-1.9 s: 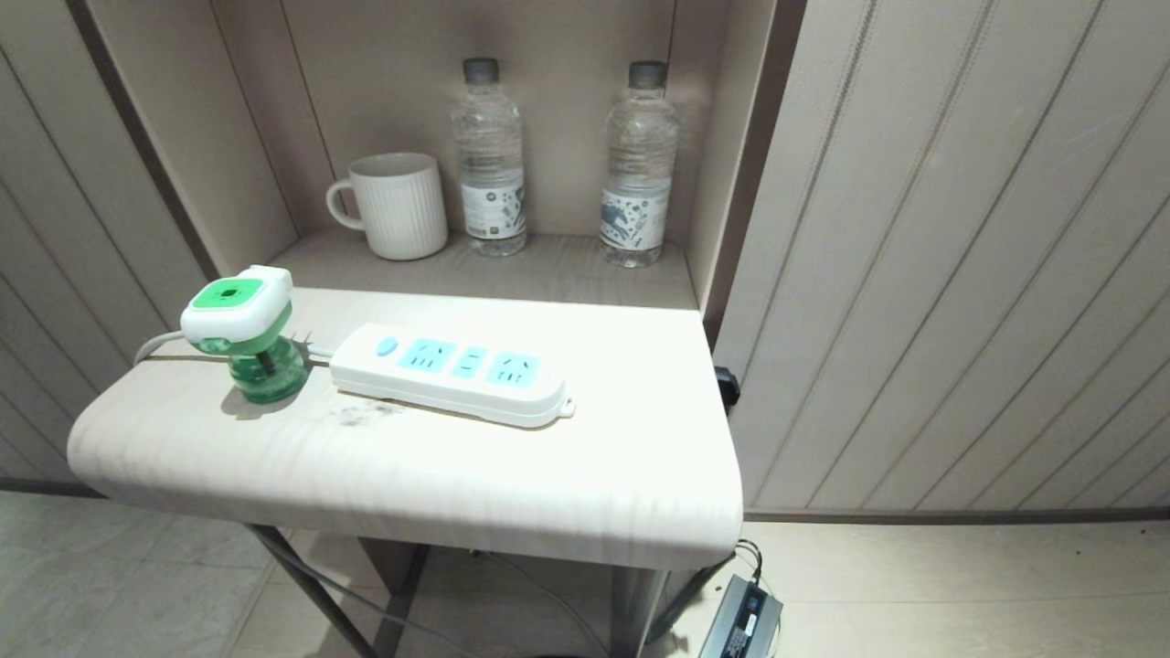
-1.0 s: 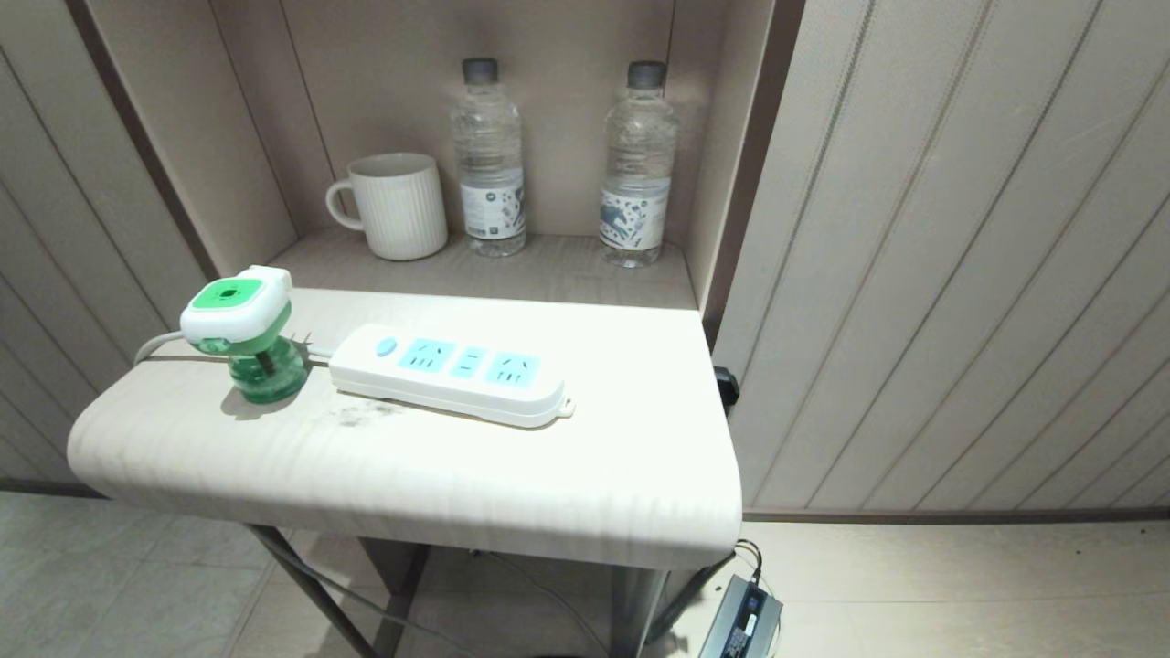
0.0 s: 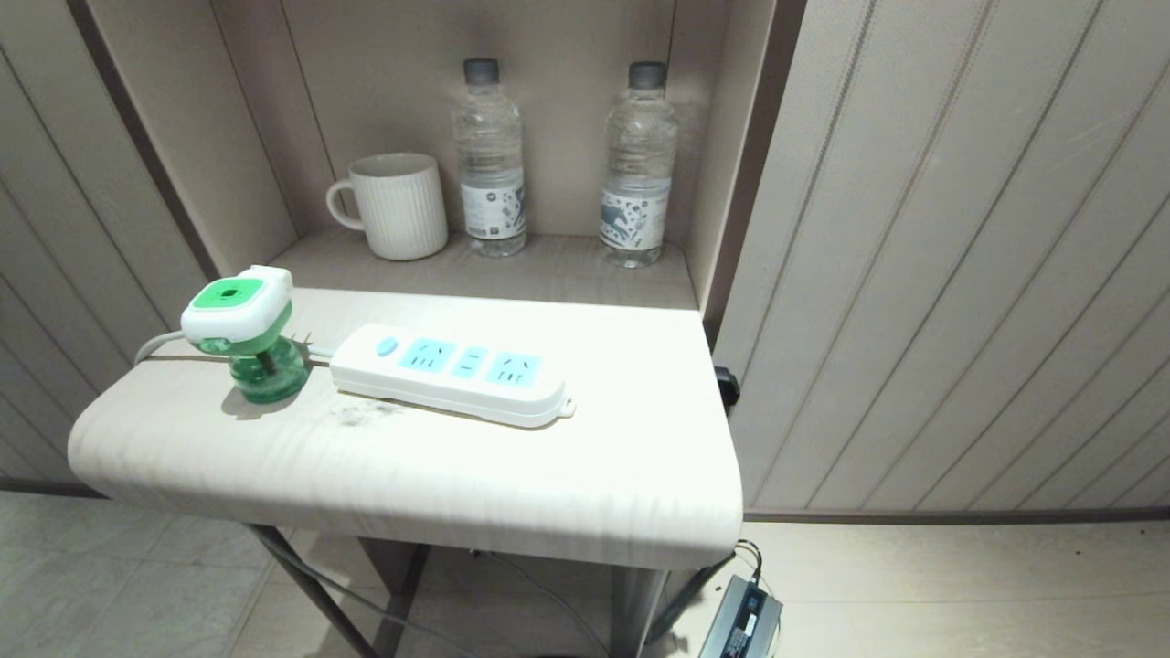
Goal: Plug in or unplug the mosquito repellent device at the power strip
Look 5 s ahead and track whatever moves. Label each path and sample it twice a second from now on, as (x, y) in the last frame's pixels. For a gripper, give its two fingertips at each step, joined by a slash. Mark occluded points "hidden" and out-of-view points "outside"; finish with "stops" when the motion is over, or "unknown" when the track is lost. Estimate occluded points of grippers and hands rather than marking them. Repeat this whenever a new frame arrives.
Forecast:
robot's left gripper: outside outside outside outside outside outside outside outside outside outside/(44, 448) outside/(53, 311)

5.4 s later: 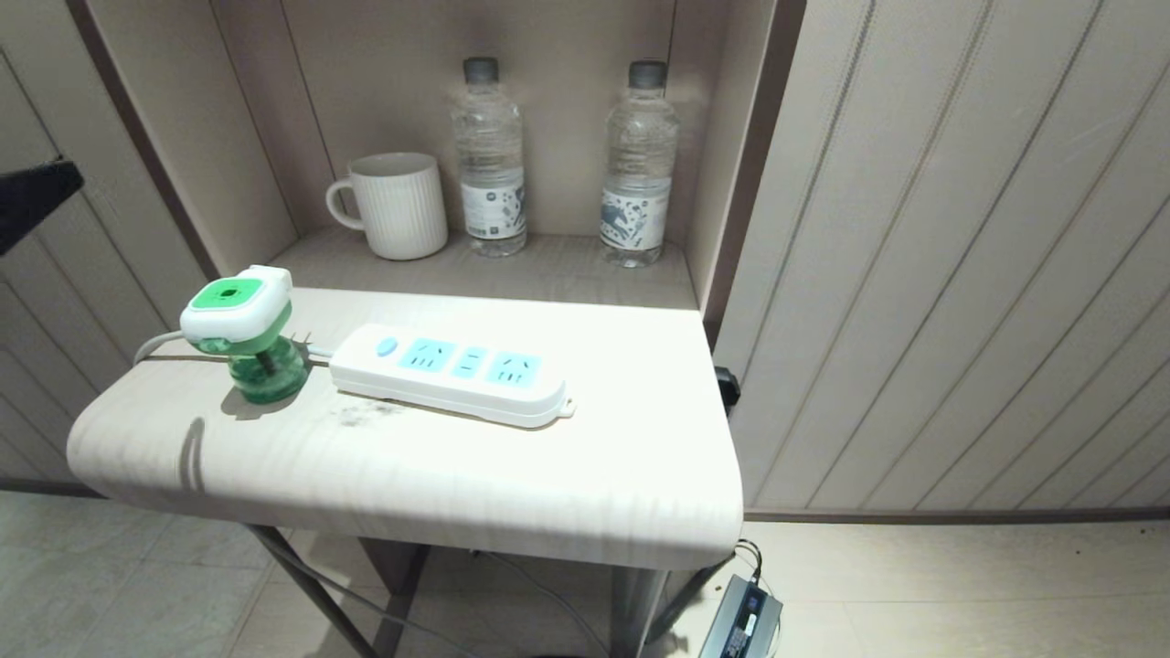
robot's left gripper: outside/(88, 180) (90, 241)/(254, 229) (144, 245)/(297, 234) (172, 273)/(318, 262) (201, 275)/(338, 262) (227, 285)/(359, 274) (221, 286)/(355, 275) (223, 292)/(357, 286) (214, 293)/(350, 290) (215, 287)/(351, 284) (245, 279)/(319, 279)

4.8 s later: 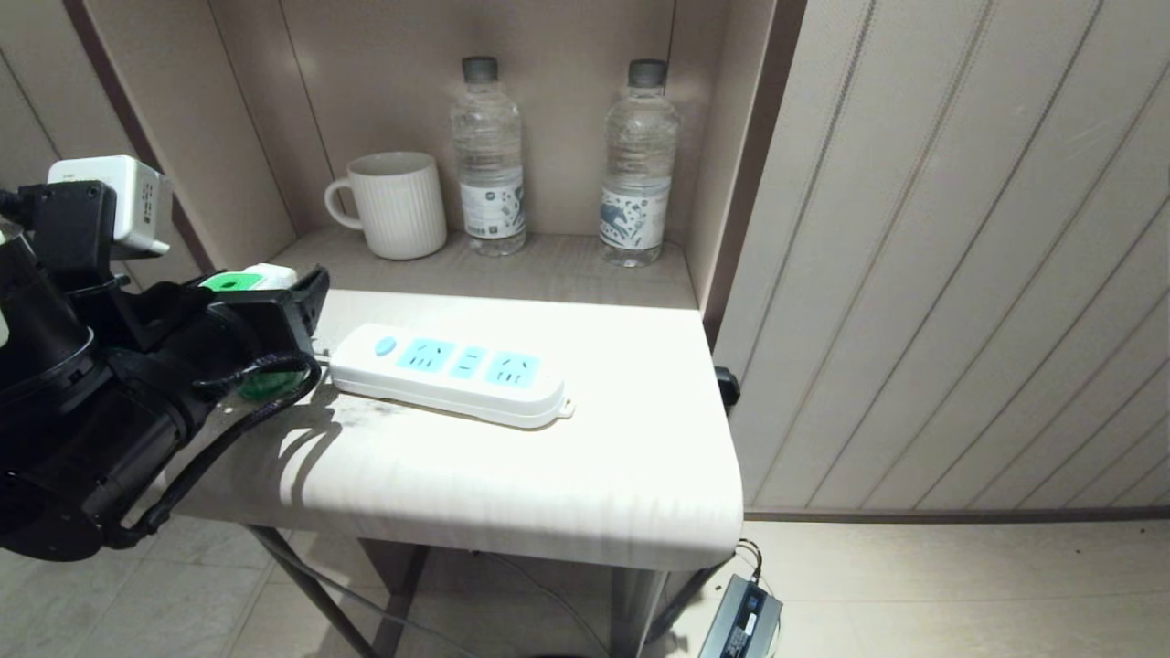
green and white mosquito repellent device: (254, 333) (211, 347) (168, 362) hidden hidden hidden hidden (16, 559) (32, 545) (39, 530) (46, 530)
white power strip with blue sockets: (448, 377) (448, 377) (448, 377) (448, 377) (448, 377) (448, 377) (448, 377) (448, 377) (451, 388) (458, 419) (472, 472)
robot's left gripper: (234, 285)/(332, 282) (244, 278)/(318, 278) (166, 299)/(252, 306) outside outside outside outside outside/(56, 527) (12, 492)/(101, 502) (9, 487)/(100, 497) (48, 483)/(136, 494)

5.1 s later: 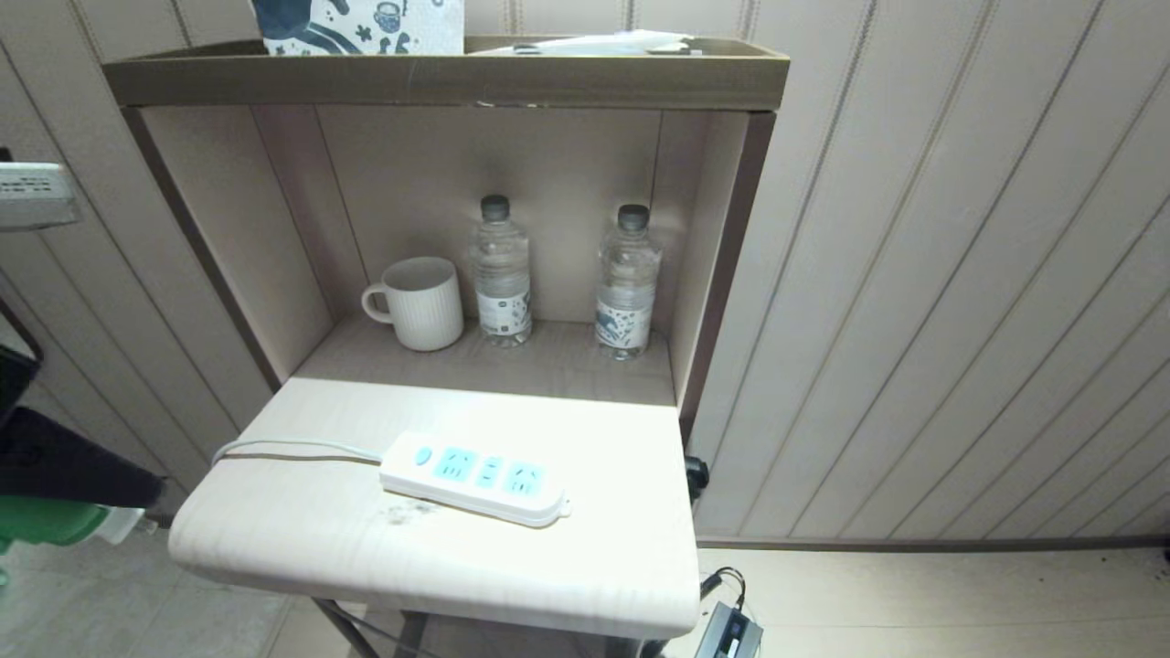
green and white mosquito repellent device: (48, 530) (133, 553) (219, 576) (365, 551) (429, 535) (440, 531) (443, 525) stops
white power strip with blue sockets: (473, 479) (478, 501) (483, 523) stops
robot's left gripper: (67, 484)/(154, 496) (170, 486)/(250, 503) (278, 520)/(350, 537) (388, 508)/(455, 519) (431, 506)/(494, 518) (438, 500)/(498, 508) (434, 497)/(491, 501) (448, 493)/(503, 496) (434, 498)/(490, 500) stops

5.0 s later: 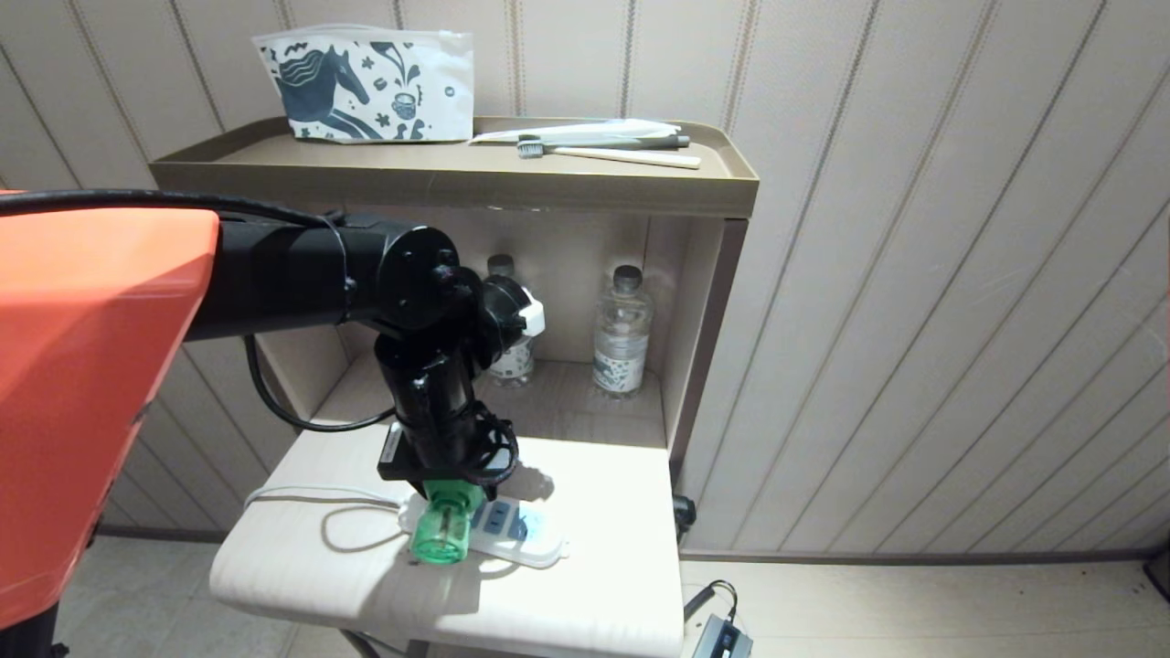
robot's left gripper: (436, 497)/(492, 498) (437, 495)/(491, 496) (443, 493)/(496, 494) (447, 495)/(499, 498) (452, 487)/(503, 491) (425, 472)/(502, 480) (412, 441)/(505, 446) (379, 420)/(493, 424) (238, 430)/(320, 430) outside outside

